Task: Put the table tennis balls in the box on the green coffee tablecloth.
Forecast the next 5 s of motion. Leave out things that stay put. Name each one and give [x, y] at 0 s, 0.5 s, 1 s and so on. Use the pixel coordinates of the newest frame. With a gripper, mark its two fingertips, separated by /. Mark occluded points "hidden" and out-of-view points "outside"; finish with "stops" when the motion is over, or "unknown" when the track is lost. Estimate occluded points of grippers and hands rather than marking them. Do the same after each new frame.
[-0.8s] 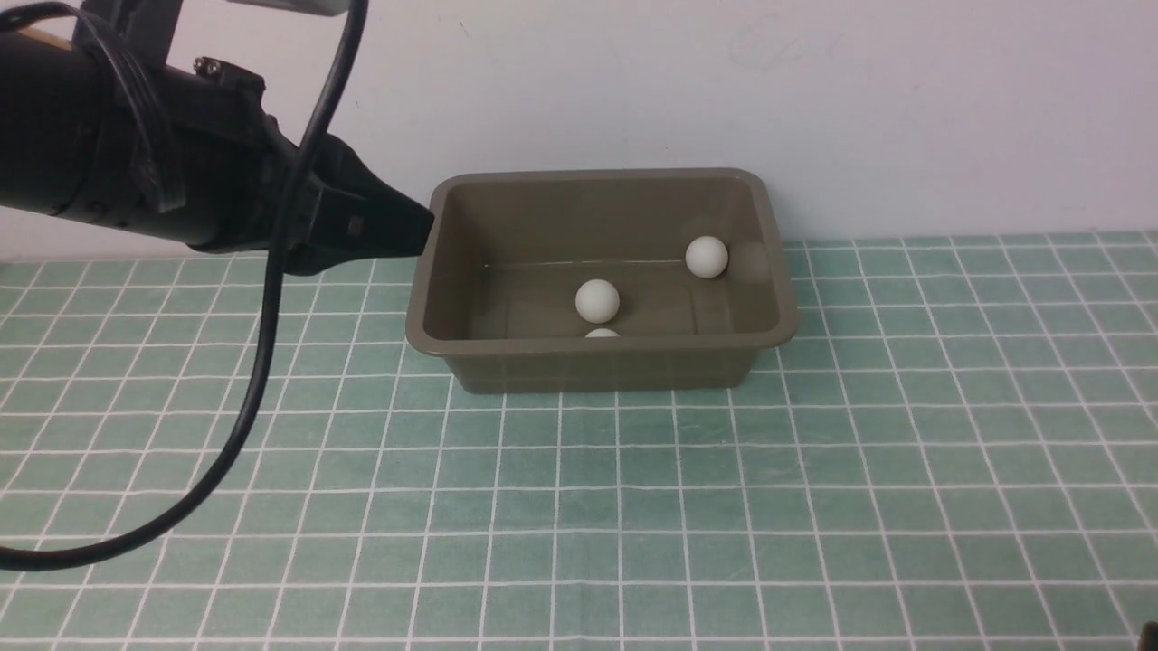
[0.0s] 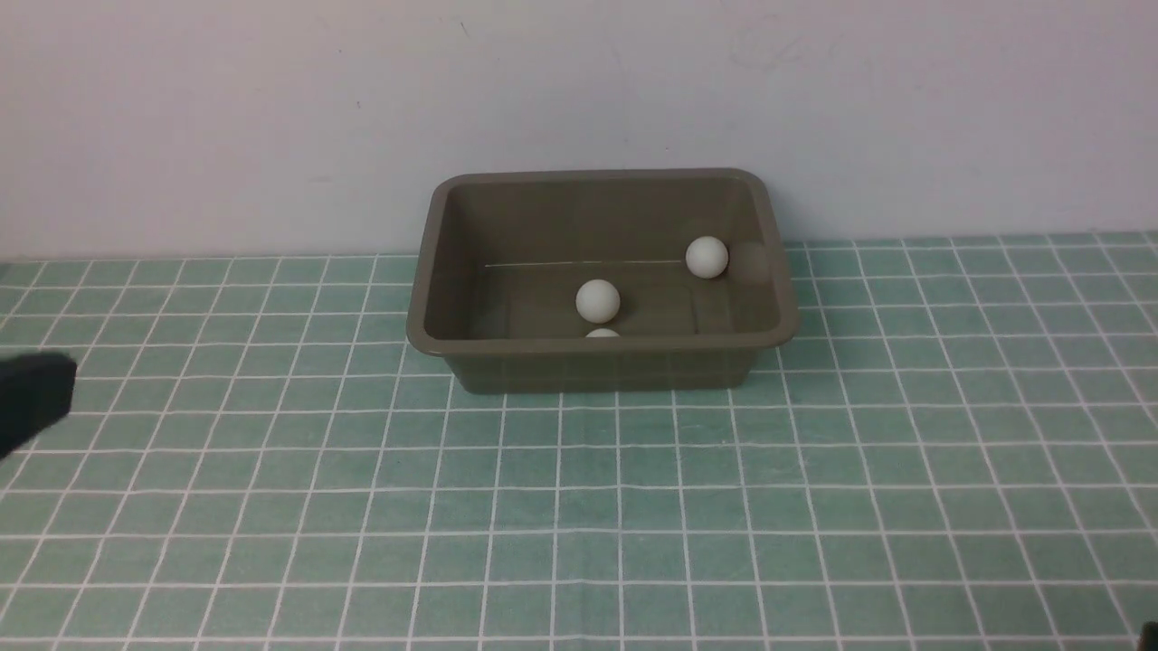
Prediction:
robot's left gripper: outside/[51, 406] [66, 448]/[130, 468] outside/[68, 597] outside outside outside outside stops

